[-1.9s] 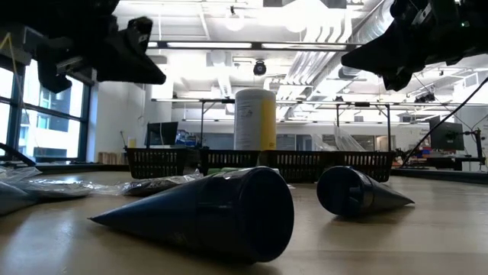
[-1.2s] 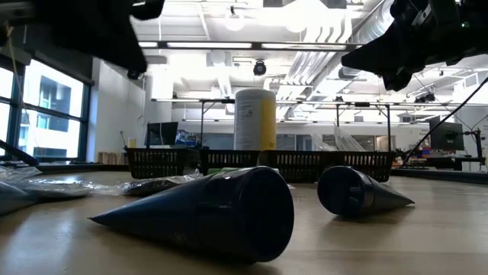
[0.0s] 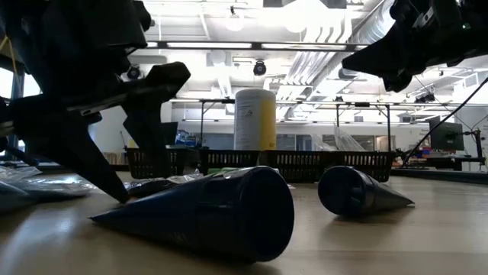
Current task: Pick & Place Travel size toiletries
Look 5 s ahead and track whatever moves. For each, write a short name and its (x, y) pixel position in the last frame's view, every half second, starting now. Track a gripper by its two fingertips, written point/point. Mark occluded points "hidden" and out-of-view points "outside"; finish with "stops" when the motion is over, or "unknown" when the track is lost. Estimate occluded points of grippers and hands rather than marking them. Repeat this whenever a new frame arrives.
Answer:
plastic-wrapped oval brush: (156, 186) (156, 186) (157, 186) (161, 175) (167, 157) (172, 131) (177, 86) (181, 82) (189, 100) hidden hidden
robot's left gripper: (165, 175)/(129, 196) (168, 173)/(136, 194) (154, 179)/(128, 198) (140, 190)/(139, 190) (145, 163)/(145, 163) (158, 98)/(158, 98) (164, 58)/(164, 58) (174, 62)/(174, 62) (187, 80)/(187, 80) (178, 103)/(178, 103) (163, 115)/(163, 115)

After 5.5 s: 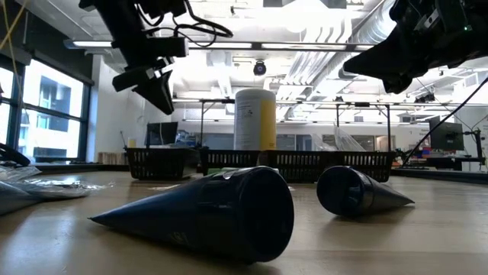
robot's left gripper: (170, 111)/(168, 113) (197, 92)/(195, 94) (206, 69)/(204, 71) (215, 40)/(212, 42) (215, 26)/(213, 28) (205, 44)/(201, 46) (193, 56)/(189, 60) (177, 54)/(174, 57) (162, 67)/(161, 67) (160, 61)/(159, 61) (153, 59)/(152, 59)
robot's right gripper: (344, 65)/(344, 65) (344, 65)/(344, 65) (343, 64)/(343, 64) (343, 64)/(343, 64) (343, 64)/(343, 64) (343, 61)/(342, 61) (340, 47)/(340, 47) (327, 41)/(327, 41) (296, 55)/(296, 55) (263, 85)/(263, 85) (248, 94)/(248, 94)

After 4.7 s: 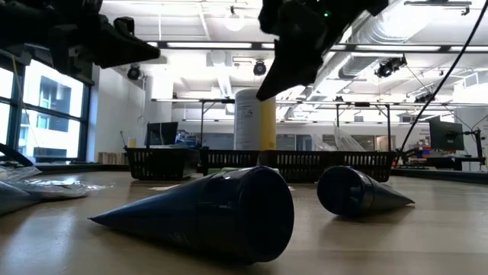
robot's right gripper: (257, 98)/(257, 98) (247, 92)/(249, 94) (242, 84)/(248, 95) (244, 94)/(249, 105) (240, 158)/(245, 160) (239, 167)/(246, 166) (263, 182)/(264, 182) (257, 178)/(260, 179) (258, 178)/(260, 179) (257, 178)/(259, 178) (254, 177)/(258, 176)

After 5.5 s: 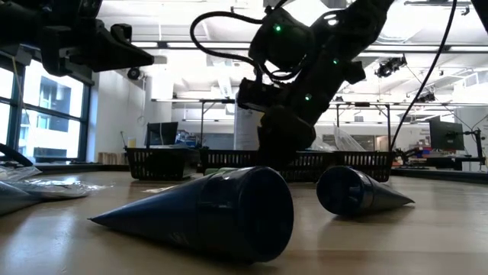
small green bottle: (241, 176) (241, 170) (241, 163) (239, 149) (231, 114) (230, 125) (230, 129) hidden hidden hidden hidden
robot's right gripper: (246, 197)/(249, 191) (242, 190)/(245, 186) (243, 187)/(245, 184) (238, 149)/(242, 149) (225, 111)/(233, 114) (225, 128)/(234, 130) (225, 134)/(233, 136) (224, 142)/(233, 143) (225, 143)/(234, 144) (222, 126)/(233, 128) (217, 101)/(223, 105)

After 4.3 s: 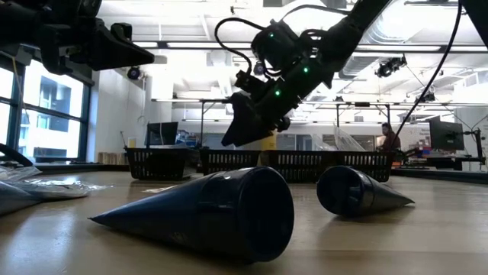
robot's right gripper: (224, 141)/(235, 142) (218, 108)/(227, 112) (220, 87)/(224, 90) (222, 59)/(225, 62) (227, 65)/(228, 66) (268, 97)/(268, 97) (337, 128)/(337, 128) (374, 129)/(374, 129) (341, 141)/(341, 141) (292, 113)/(292, 113) (271, 68)/(271, 68)

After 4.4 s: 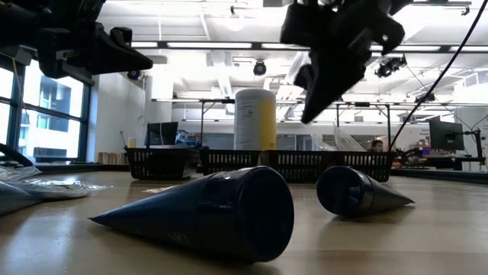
robot's right gripper: (302, 121)/(301, 121) (274, 72)/(274, 72) (264, 67)/(264, 67) (288, 106)/(288, 106) (283, 103)/(283, 103) (283, 100)/(272, 111) (253, 88)/(246, 99) (248, 85)/(242, 96) (298, 118)/(277, 122) (363, 137)/(319, 144) (373, 153)/(316, 154)

